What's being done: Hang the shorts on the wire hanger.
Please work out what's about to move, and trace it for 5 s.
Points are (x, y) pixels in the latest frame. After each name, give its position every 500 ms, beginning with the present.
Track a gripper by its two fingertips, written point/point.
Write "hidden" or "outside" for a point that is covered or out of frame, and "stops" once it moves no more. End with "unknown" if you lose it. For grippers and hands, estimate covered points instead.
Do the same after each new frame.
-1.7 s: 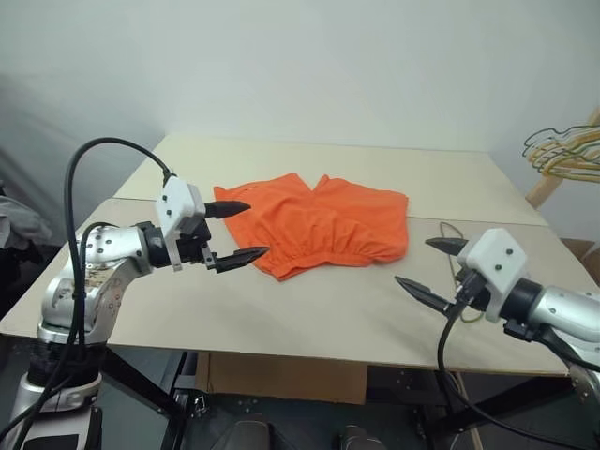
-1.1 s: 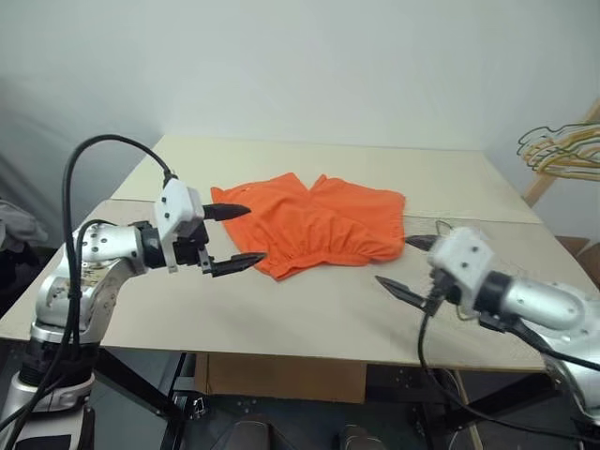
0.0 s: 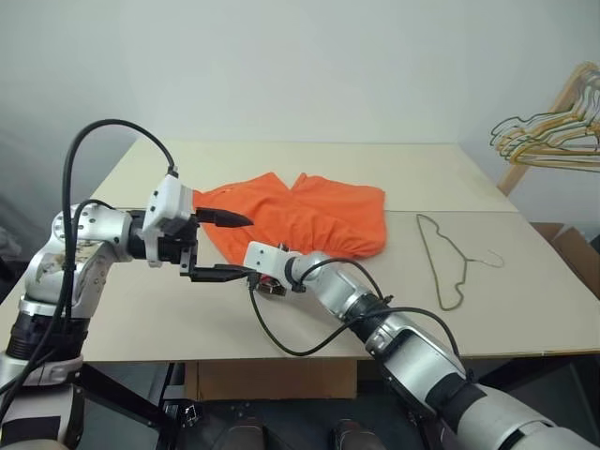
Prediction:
orange shorts: (294, 223) (302, 236) (310, 248) (317, 258) (318, 258) (323, 263) (321, 262) (317, 260) (303, 261) (290, 268) (291, 200)
olive green wire hanger: (448, 261) (446, 260) (445, 259) (443, 259) (441, 257) (435, 255) (431, 253) (427, 252) (426, 252) (433, 255) (445, 257)
left gripper: (254, 224)/(257, 271) (248, 236)/(245, 280) (241, 247)/(233, 288) (234, 262)/(220, 300) (234, 270)/(217, 293) (238, 272)/(229, 285) (236, 274)/(230, 283) (232, 276)/(229, 283) (214, 310)/(213, 317) (209, 336)/(209, 343) (211, 221)/(210, 227)
right gripper: (273, 251)/(258, 282) (306, 271)/(296, 293) (340, 291)/(333, 304) (367, 307)/(364, 313) (371, 307)/(368, 313) (383, 302)/(377, 336) (379, 311)/(373, 338) (371, 323)/(366, 333) (372, 303)/(371, 310) (372, 292)/(372, 298) (381, 182)/(380, 189)

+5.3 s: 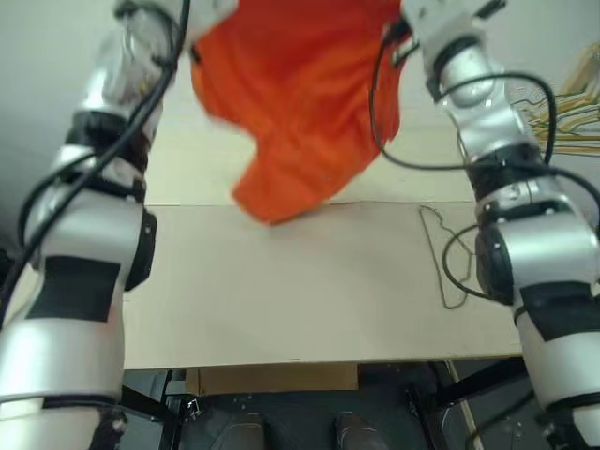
orange shorts: (300, 89) (333, 147) (282, 251) (286, 278) (289, 291) (286, 306) (283, 309) (286, 309) (291, 307) (287, 308) (286, 309)
olive green wire hanger: (452, 255) (467, 260) (421, 251) (442, 260) (435, 256) (440, 259) (434, 256) (441, 254) (450, 231) (412, 171) (359, 203)
left gripper: (211, 33)/(208, 39) (253, 111)/(252, 117) (209, 307)/(210, 313) (228, 342)/(230, 350) (221, 369)/(223, 377) (217, 308)/(195, 368) (278, 224)/(286, 271) (284, 225)/(293, 272) (276, 218)/(289, 264) (272, 198)/(288, 237) (282, 214)/(294, 247)
right gripper: (395, 21)/(392, 27) (424, 139)/(421, 144) (365, 247)/(367, 255) (379, 281)/(382, 289) (390, 318)/(392, 327) (421, 303)/(411, 346) (477, 267)/(442, 279) (469, 273)/(441, 281) (461, 265)/(453, 267) (446, 219)/(441, 223) (407, 213)/(406, 218)

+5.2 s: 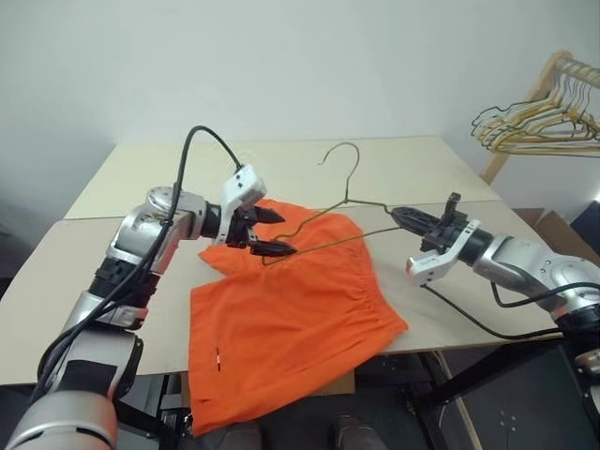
orange shorts: (285, 309) (285, 309) (285, 309) (289, 308) (296, 305) (306, 303) (306, 303) (303, 303) (299, 304) (295, 304) (291, 305)
olive green wire hanger: (337, 217) (336, 207) (333, 204) (332, 211) (331, 217) (329, 219) (393, 260) (454, 305) (458, 317) (440, 317) (422, 317)
left gripper: (286, 220)/(297, 251) (290, 245)/(294, 260) (288, 245)/(289, 251) (280, 243)/(280, 247) (272, 242)/(272, 247) (272, 243)/(272, 251) (273, 223)/(276, 255) (277, 220)/(280, 265) (279, 227)/(281, 273) (277, 229)/(278, 275) (276, 232)/(276, 278)
right gripper: (391, 211)/(392, 217) (392, 202)/(393, 208) (390, 204)/(389, 218) (384, 217)/(381, 245) (377, 231)/(373, 265) (373, 249)/(371, 256) (418, 305)/(416, 310) (463, 356)/(462, 361) (463, 368)/(462, 373) (443, 367)/(443, 372) (424, 366)/(424, 371)

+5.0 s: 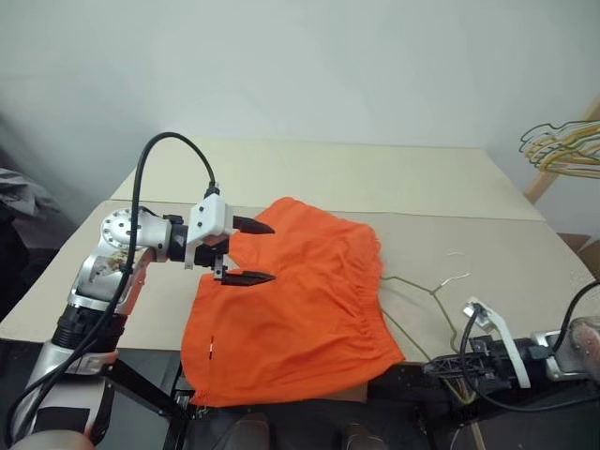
orange shorts: (291, 305) (280, 304) (279, 303) (283, 300) (279, 295) (267, 295) (263, 299) (261, 299) (259, 298) (254, 296) (250, 297)
olive green wire hanger: (422, 317) (401, 308) (391, 298) (394, 269) (381, 226) (340, 202) (325, 205) (322, 205) (321, 199) (322, 187) (323, 185)
left gripper: (276, 232)/(276, 278) (275, 233)/(275, 278) (274, 232)/(274, 278) (274, 223)/(275, 270) (280, 176)/(282, 225) (290, 148)/(285, 196) (289, 197)/(277, 227) (280, 216)/(277, 226) (277, 216)/(276, 222) stops
right gripper: (424, 366)/(424, 371) (401, 355)/(401, 360) (389, 341)/(390, 346) (393, 313)/(393, 318) (403, 277)/(402, 281) (386, 246)/(385, 250) (379, 244)/(378, 248) (379, 241)/(377, 246) (413, 230)/(400, 245) (427, 248)/(398, 270) (352, 301)/(336, 312)

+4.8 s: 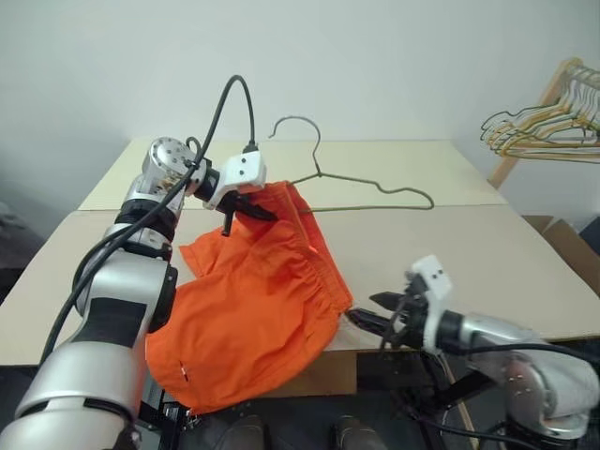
orange shorts: (250, 297) (250, 297) (264, 302) (314, 307) (317, 307) (318, 307) (320, 307) (320, 307) (322, 309) (315, 306) (315, 306)
olive green wire hanger: (323, 186) (322, 185) (312, 200) (311, 242) (317, 240) (321, 242) (330, 238) (330, 244) (324, 260) (322, 253) (324, 249)
left gripper: (277, 215)/(277, 219) (277, 215)/(277, 219) (264, 223)/(264, 229) (260, 246)/(260, 250) (265, 247)/(265, 251) (267, 247)/(267, 252) (274, 246)/(274, 251) (274, 249)/(274, 254) (262, 257)/(262, 262) (264, 250)/(264, 255) (265, 248)/(265, 253)
right gripper: (369, 297)/(344, 313) (326, 307)/(323, 311) (361, 294)/(360, 299) (414, 280)/(412, 285) (416, 279)/(414, 283) (420, 281)/(418, 286) (421, 279)/(420, 283) (419, 282)/(417, 286) (421, 277)/(419, 280) (418, 247)/(405, 280) (388, 237)/(377, 265)

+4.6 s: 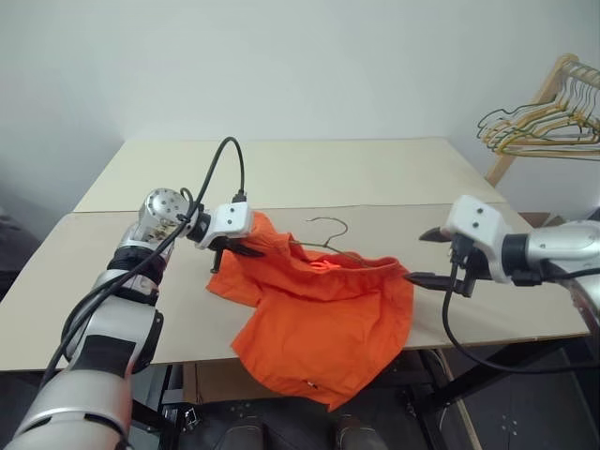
orange shorts: (315, 306) (315, 306) (315, 306) (315, 306) (317, 306) (320, 306) (319, 305) (314, 303) (312, 302) (327, 299) (343, 295)
olive green wire hanger: (322, 253) (324, 248) (325, 244) (328, 241) (334, 240) (339, 241) (340, 243) (336, 252) (334, 260) (347, 247) (361, 228)
left gripper: (264, 250)/(264, 255) (265, 247)/(265, 252) (265, 245)/(265, 249) (264, 234)/(263, 246) (255, 215)/(254, 246) (250, 226)/(249, 245) (248, 221)/(247, 226) (242, 207)/(241, 214) (237, 197)/(236, 204) (233, 200)/(233, 216) (228, 203)/(229, 232)
right gripper: (419, 238)/(403, 277) (381, 237)/(370, 262) (343, 235)/(338, 248) (321, 233)/(319, 238) (328, 234)/(327, 238) (334, 234)/(332, 238) (337, 236)/(335, 241) (335, 246)/(333, 250) (338, 255)/(336, 258) (350, 241)/(349, 245) (363, 223)/(361, 228)

